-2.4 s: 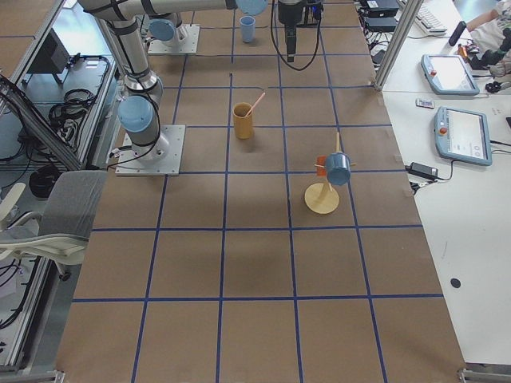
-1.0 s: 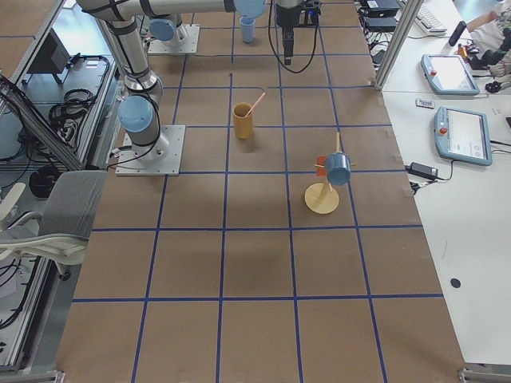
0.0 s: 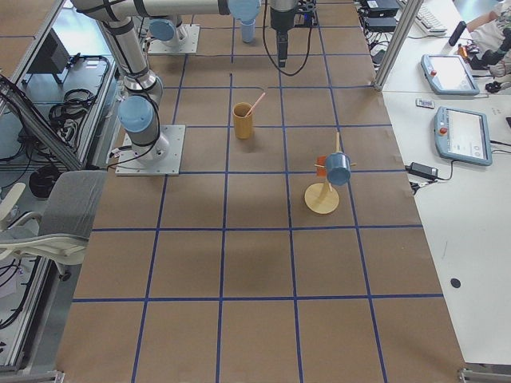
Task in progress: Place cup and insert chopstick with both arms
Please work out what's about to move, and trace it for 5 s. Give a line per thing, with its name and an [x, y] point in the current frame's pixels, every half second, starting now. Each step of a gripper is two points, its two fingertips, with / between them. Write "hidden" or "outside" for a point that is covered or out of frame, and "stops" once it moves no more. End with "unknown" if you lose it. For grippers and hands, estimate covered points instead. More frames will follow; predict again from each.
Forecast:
robot's left gripper: outside outside outside outside outside outside outside outside [255, 2]/[254, 12] [245, 16]/[245, 26] [243, 24]/[243, 29]

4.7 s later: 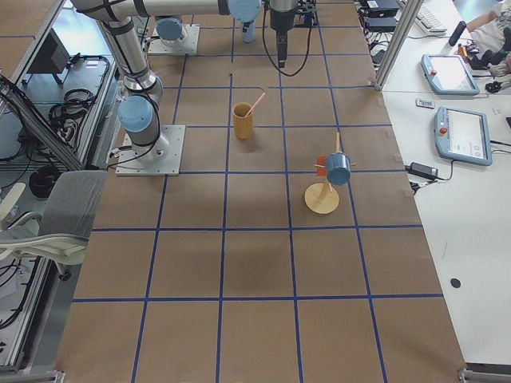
light blue cup: [248, 30] [250, 28] [258, 28] [270, 35] [278, 52] [282, 70] [284, 77] stops
robot's left gripper: [244, 19]/[243, 29] [244, 25]/[244, 27] [256, 21]/[257, 22] [270, 28]/[271, 29] [281, 49]/[282, 50] [283, 67]/[283, 68] [285, 61]/[289, 66] [288, 21]/[295, 31] outside outside outside
robot's right gripper: [281, 52]/[281, 67] [281, 52]/[281, 67] [281, 52]/[281, 67] [281, 52]/[281, 67] [281, 52]/[281, 67] [281, 52]/[281, 67] [281, 52]/[281, 67] [281, 53]/[281, 68] [278, 74]/[276, 90] [271, 87]/[270, 102] [265, 90]/[265, 104]

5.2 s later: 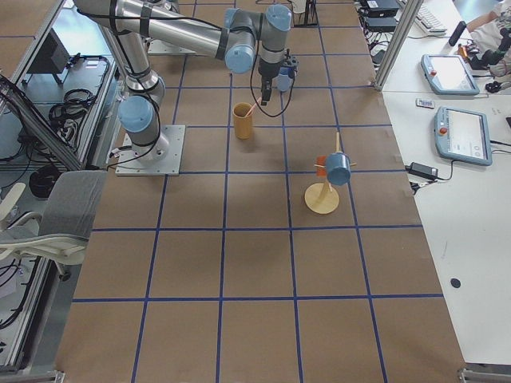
pink chopstick: [251, 111] [250, 112] [249, 112] [250, 111] [251, 106] [267, 76] [277, 60] [285, 50] [286, 58] [287, 66] [291, 67]
robot's right gripper: [263, 91]/[263, 105] [259, 97]/[259, 103] [258, 98]/[258, 101] [258, 98]/[258, 99] [260, 90]/[261, 91] [275, 56]/[275, 57] [285, 32]/[286, 33] [289, 27]/[289, 28] [290, 35]/[291, 37] [290, 47]/[291, 48] [289, 52]/[289, 53]

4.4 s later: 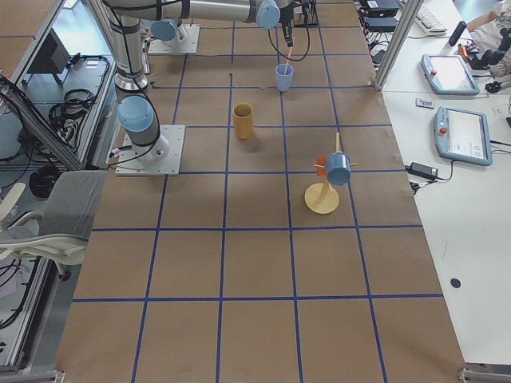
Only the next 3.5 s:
robot's right gripper: [290, 45]/[291, 46] [289, 51]/[289, 52] [289, 50]/[290, 55] [295, 48]/[296, 54] [283, 46]/[287, 60] [279, 50]/[282, 65] stops

